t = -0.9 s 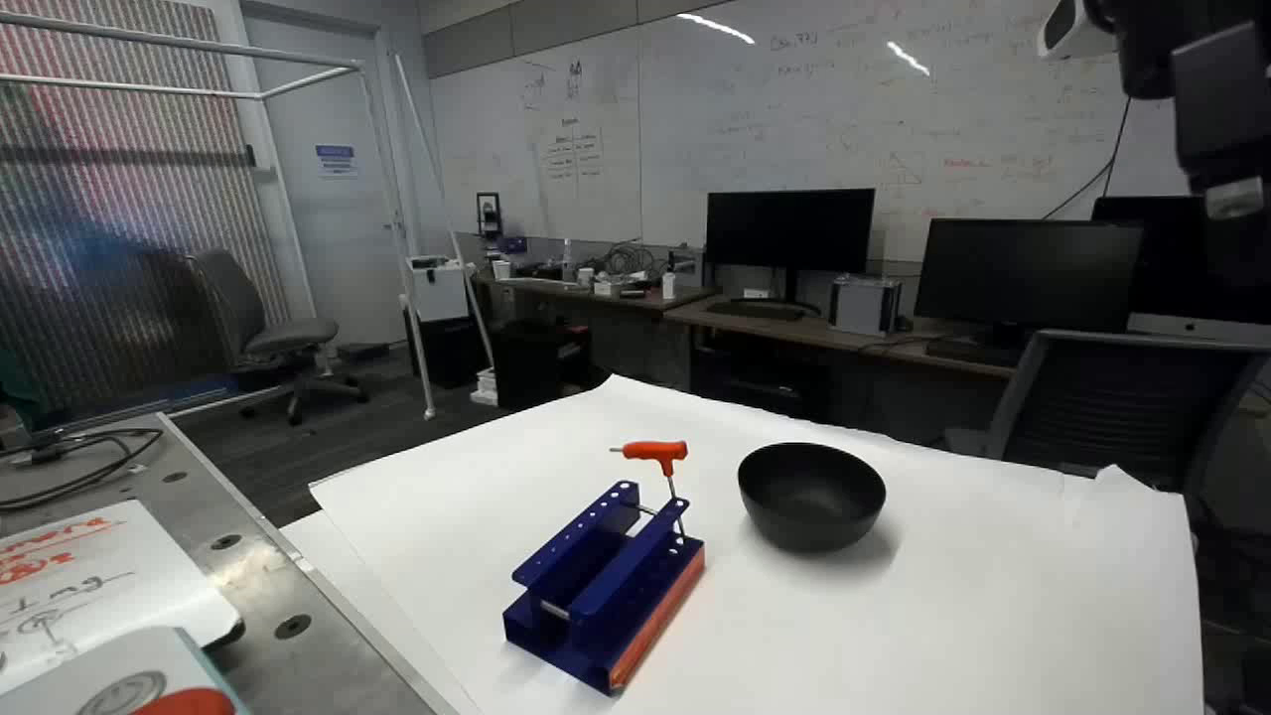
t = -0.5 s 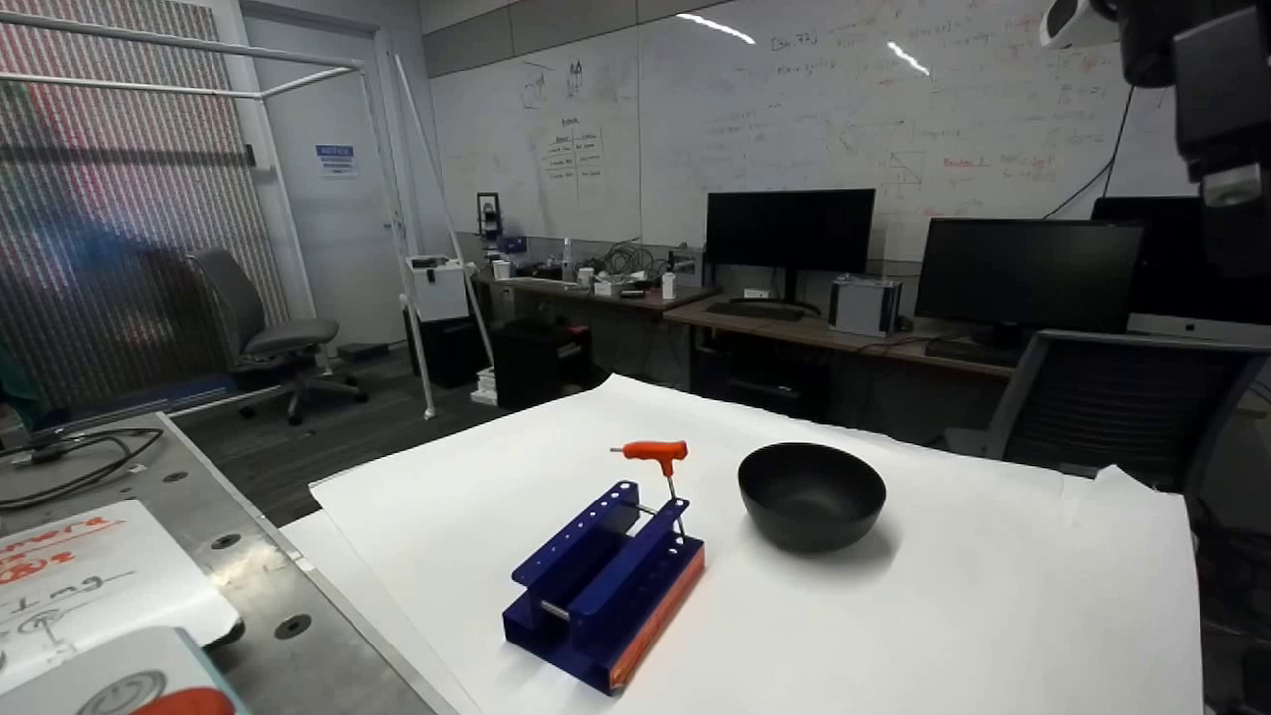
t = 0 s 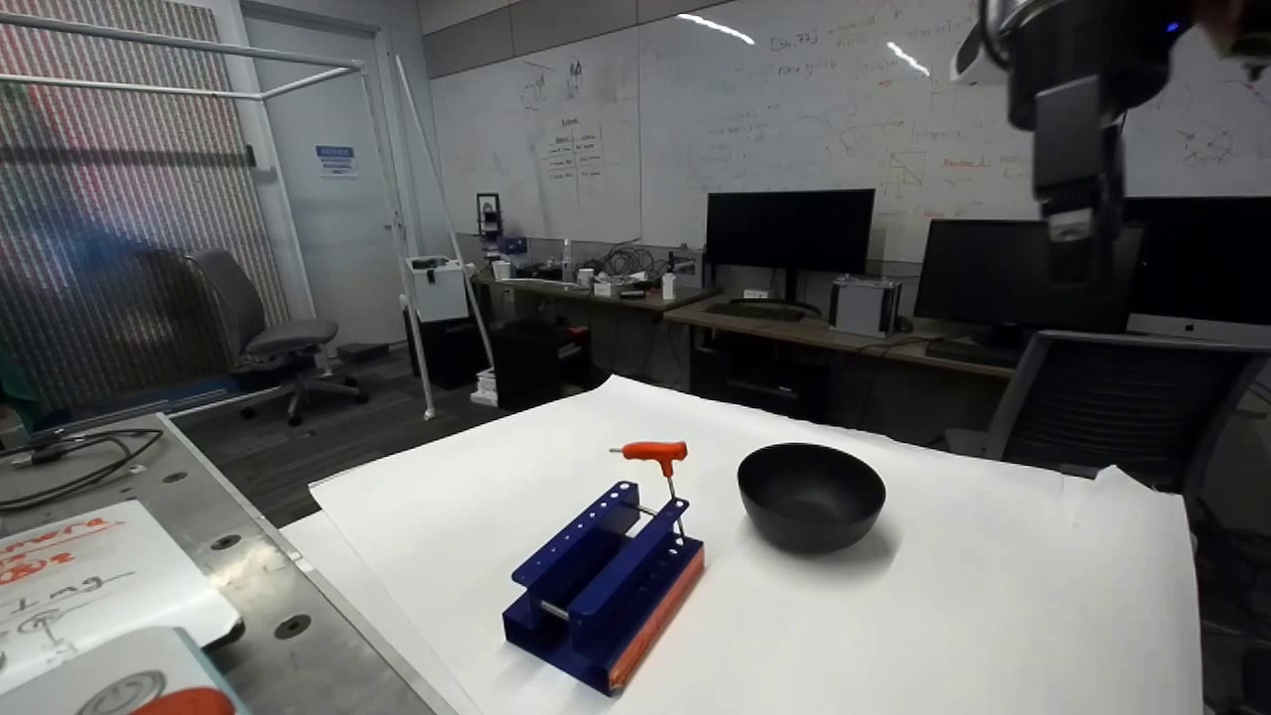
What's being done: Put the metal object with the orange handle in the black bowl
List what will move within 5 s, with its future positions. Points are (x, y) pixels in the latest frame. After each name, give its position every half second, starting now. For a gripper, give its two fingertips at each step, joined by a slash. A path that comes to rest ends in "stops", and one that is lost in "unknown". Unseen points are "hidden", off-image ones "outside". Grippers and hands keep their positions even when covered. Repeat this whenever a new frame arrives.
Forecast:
orange-handled hex key: (661, 469) (661, 469) (661, 469) (661, 469) (665, 467) (669, 437) (699, 369) (758, 355) (782, 415) (791, 452) (769, 468)
gripper: (1092, 299)/(1075, 289) (853, 354)/(822, 353) (728, 400)/(684, 414) (682, 431)/(634, 456) (670, 448)/(644, 464) (661, 437)/(651, 443) (672, 324)/(659, 328) (762, 340)/(749, 346) (785, 404)/(773, 411) (787, 443)/(775, 450) (794, 447)/(760, 465)

